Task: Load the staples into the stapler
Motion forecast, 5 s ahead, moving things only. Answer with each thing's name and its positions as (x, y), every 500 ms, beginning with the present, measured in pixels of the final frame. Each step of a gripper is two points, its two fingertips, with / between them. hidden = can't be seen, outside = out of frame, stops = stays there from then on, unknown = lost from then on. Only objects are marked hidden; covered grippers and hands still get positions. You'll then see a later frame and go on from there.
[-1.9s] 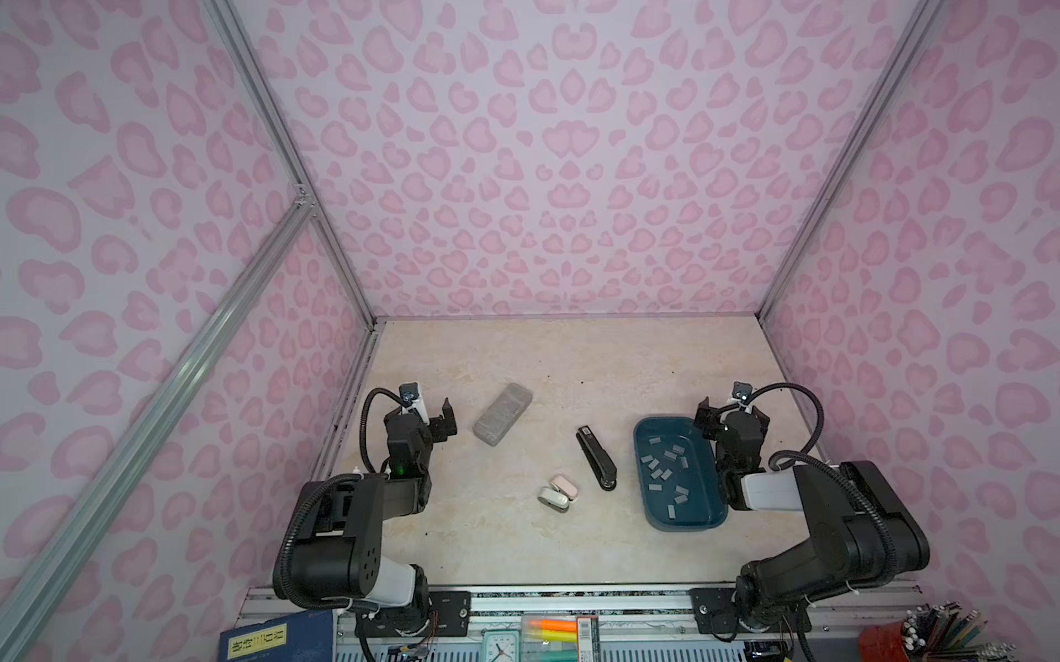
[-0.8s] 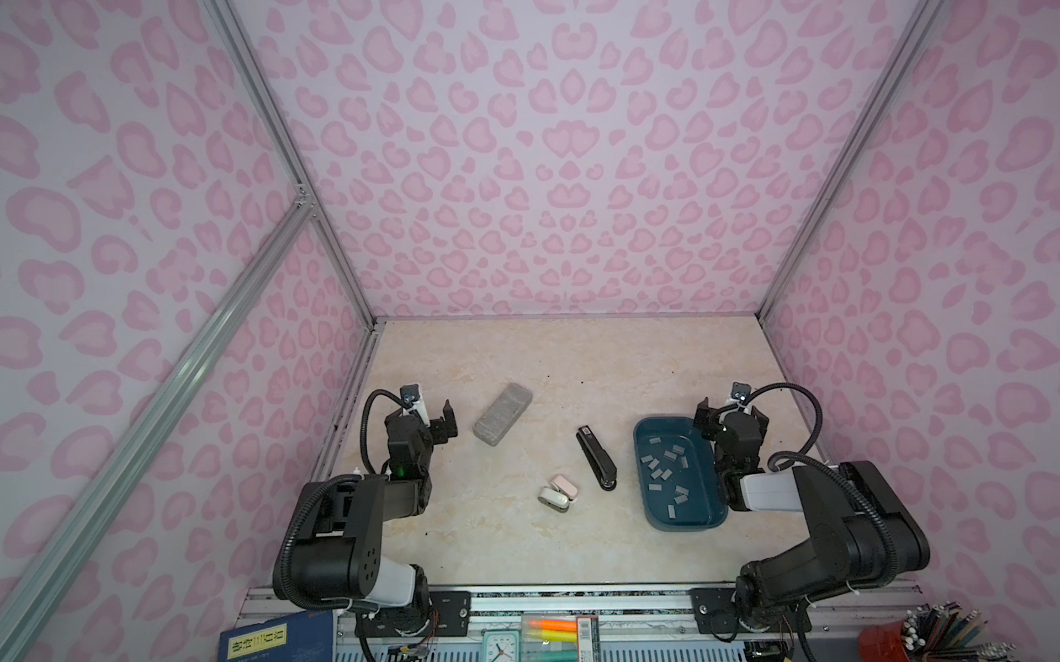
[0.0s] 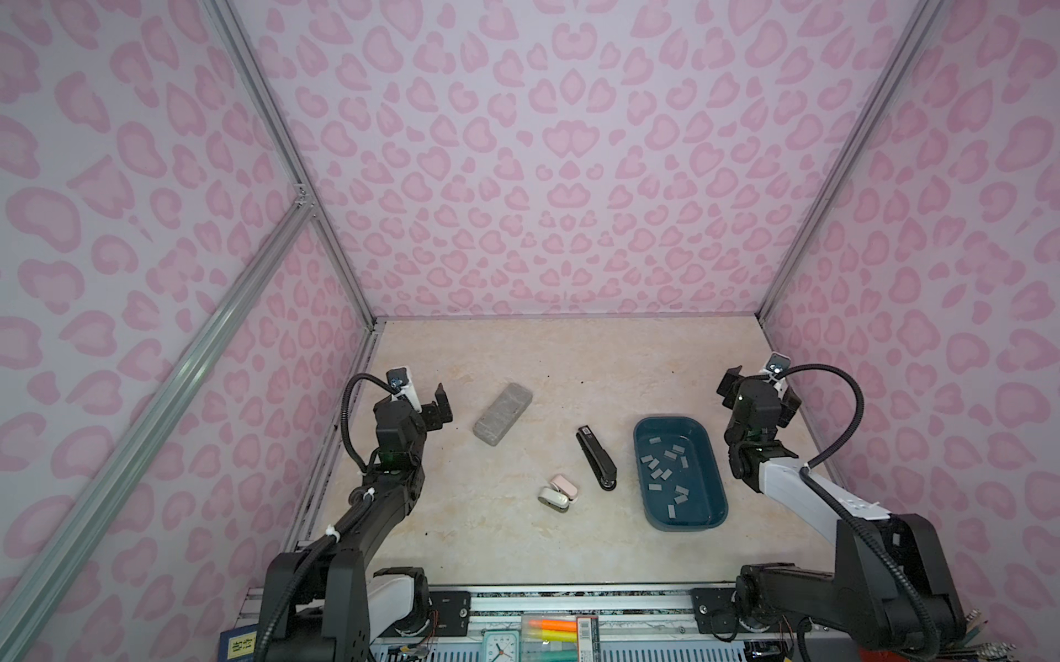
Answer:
black stapler: (596, 457) (596, 457) (596, 457) (596, 457) (596, 457) (596, 457) (596, 457) (596, 457) (594, 462) (588, 465) (573, 447)
robot's left gripper: (397, 393)/(441, 386) (396, 414)/(441, 408) (396, 419)/(440, 410) (409, 409)/(443, 401) (460, 346)/(495, 351) (505, 356)/(525, 386) (577, 416)/(570, 447) (607, 445)/(594, 470) (612, 456)/(599, 477) (605, 467)/(599, 476) (589, 443)/(585, 454)
robot's right gripper: (743, 370)/(787, 389) (708, 378)/(752, 393) (623, 383)/(663, 381) (626, 395)/(663, 392) (638, 397)/(678, 394) (664, 393)/(706, 396) (670, 393)/(709, 401) (694, 396)/(735, 409) stops

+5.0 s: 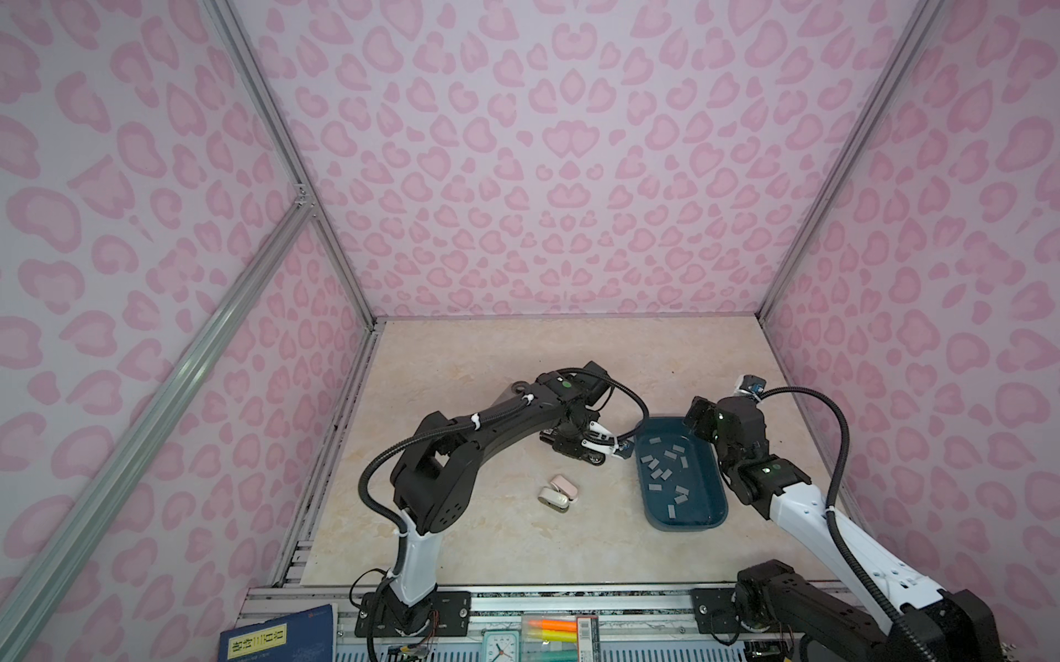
black stapler: (573, 447) (558, 404) (540, 435) (540, 444) (548, 444) stops
robot's left gripper: (589, 443)/(585, 454) (563, 389)/(568, 402) (540, 419)/(549, 428) (541, 428)/(550, 437) (551, 429)/(559, 439) (552, 432)/(559, 443) stops
robot's right gripper: (696, 399)/(736, 416) (696, 399)/(735, 416) (665, 370)/(698, 382) (621, 394)/(656, 393) (607, 380)/(638, 376) (599, 403)/(625, 395) (590, 413)/(613, 405) (578, 419)/(598, 412) (576, 420)/(596, 413) (570, 422)/(589, 414) (563, 420)/(581, 413)

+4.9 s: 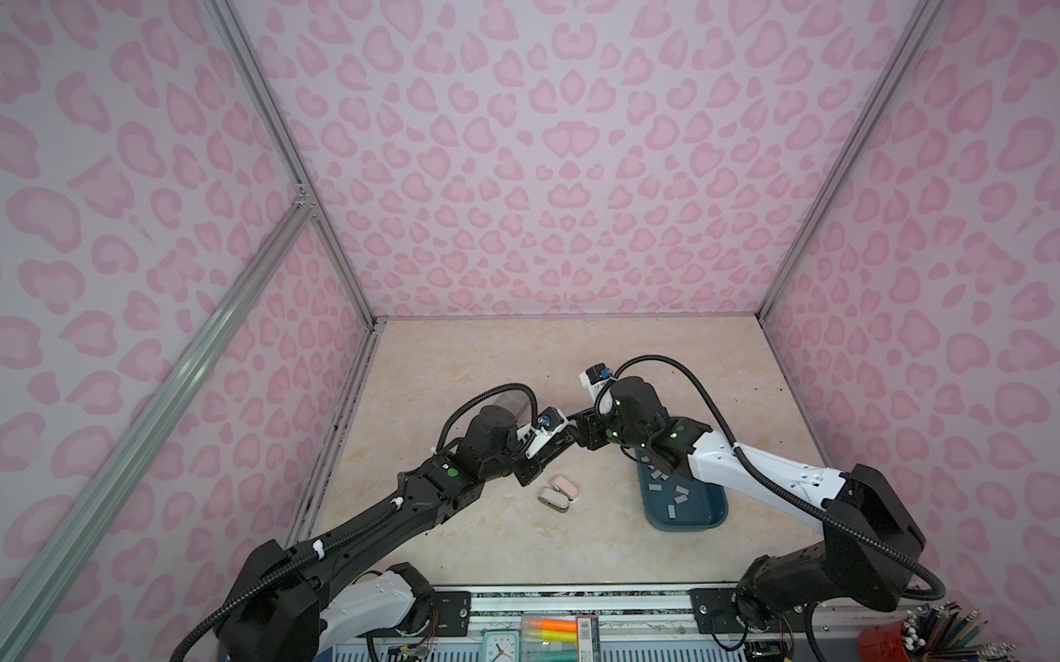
black stapler: (548, 450) (545, 449) (545, 449) (547, 450) (547, 452) (543, 460) (554, 431) (560, 411) (546, 440) (548, 456) (551, 463)
robot's left gripper: (551, 436)/(559, 447) (549, 432)/(556, 444) (549, 432)/(556, 443) (552, 432)/(559, 443) (555, 435)/(562, 447) (550, 441)/(557, 453) (552, 440)/(558, 452) (575, 379)/(581, 392) (562, 431)/(557, 445) (573, 460)/(565, 472) (567, 458)/(559, 471)
robot's right gripper: (564, 421)/(582, 414) (571, 426)/(588, 420) (590, 420)/(606, 414) (573, 427)/(590, 416) (565, 423)/(581, 415) (563, 424)/(579, 416) (575, 422)/(593, 415) (617, 413)/(646, 407) (601, 453)/(622, 429) (581, 465)/(595, 440) (576, 478)/(586, 452)

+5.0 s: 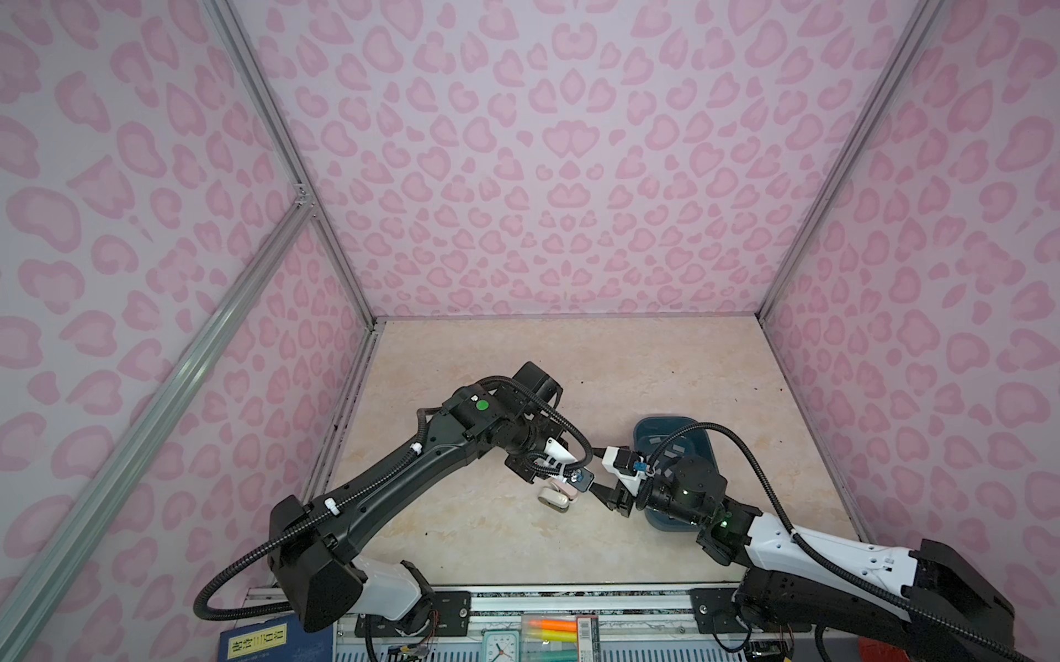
black stapler: (552, 463) (554, 463) (559, 465) (563, 465) (565, 464) (565, 461) (564, 455) (553, 452) (551, 447) (552, 442) (563, 432)
robot's left gripper: (567, 458)/(559, 471) (568, 456)/(560, 468) (573, 457)/(565, 470) (578, 459)/(569, 472) (577, 461)/(569, 476) (584, 463)/(576, 478) (562, 438)/(556, 454) (537, 423)/(533, 440) (523, 408)/(521, 425) (517, 401)/(516, 420) (498, 352)/(512, 401)

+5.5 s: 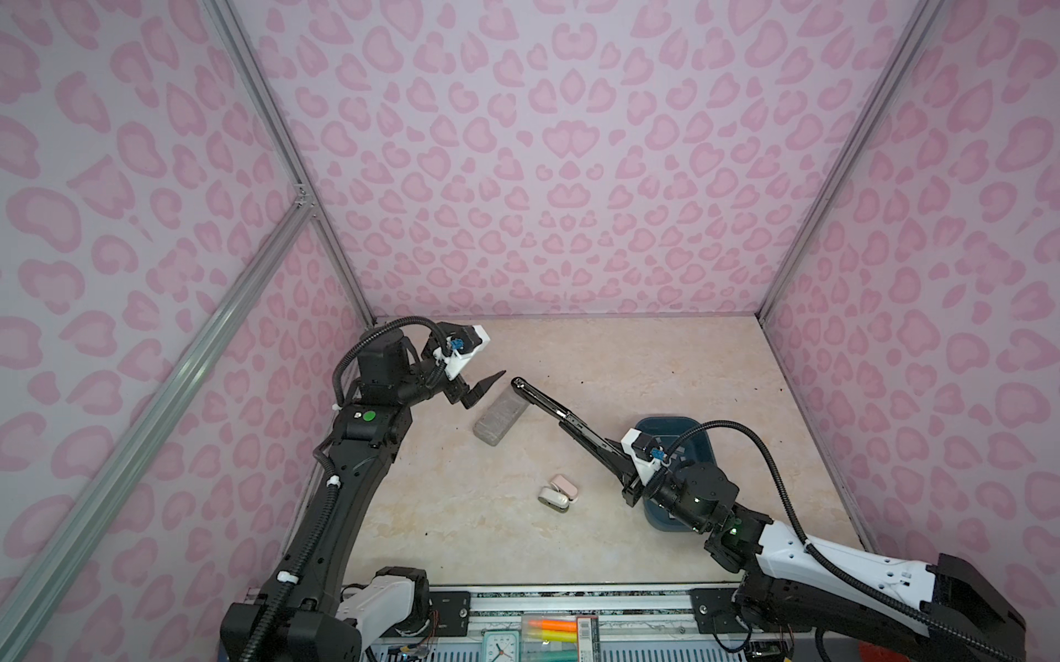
black stapler: (573, 424) (592, 409) (606, 403) (598, 402) (575, 420) stops
robot's left gripper: (475, 329)/(503, 371) (452, 307)/(486, 303) (477, 402)/(511, 400) (463, 386)/(503, 390) (452, 404)/(494, 406) (436, 425)/(479, 422) (432, 425)/(476, 423) (430, 427)/(475, 423) (431, 419)/(474, 411) (450, 377)/(491, 377) (477, 345)/(510, 379)
robot's right gripper: (599, 447)/(603, 443) (609, 429)/(614, 426) (629, 414)/(634, 412) (605, 415)/(611, 414) (581, 426)/(586, 425) (585, 434)/(590, 434) (580, 436)/(585, 435) (575, 436)/(590, 434) (608, 403)/(627, 398) (641, 418)/(663, 413) (650, 423)/(678, 419)

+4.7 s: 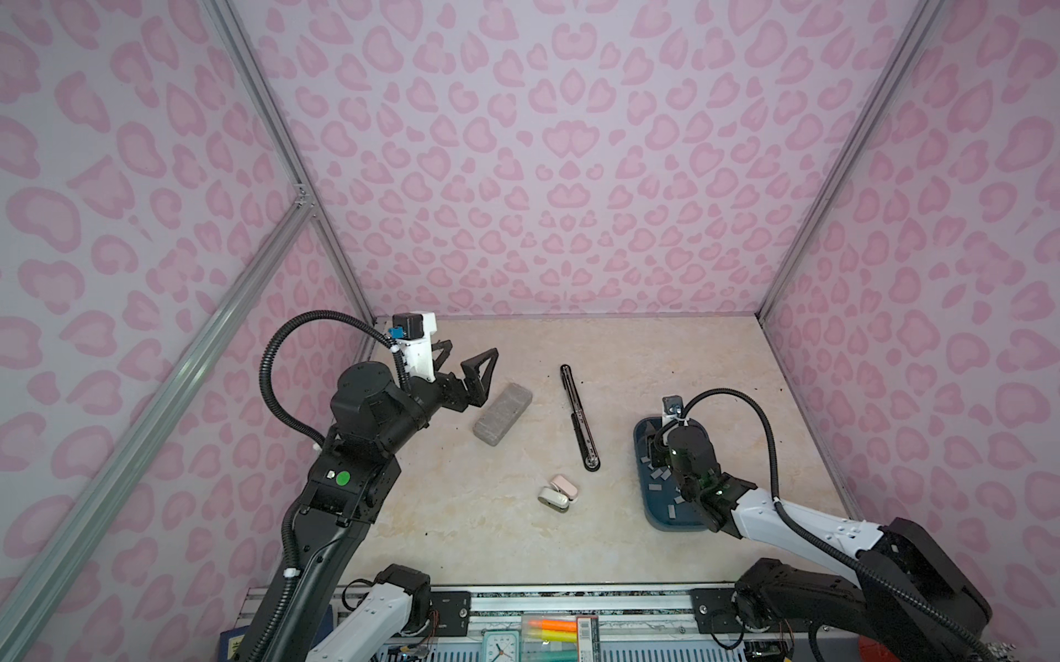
robot's left gripper: (452, 343)/(496, 352) (500, 368)/(518, 411) (552, 437)/(536, 476) (555, 451)/(539, 477) (575, 450)/(561, 472) (575, 465)/(563, 484) (576, 470)/(564, 489) (577, 475)/(565, 493) (577, 479)/(566, 495) (576, 486)/(570, 495) (574, 471)/(570, 478)

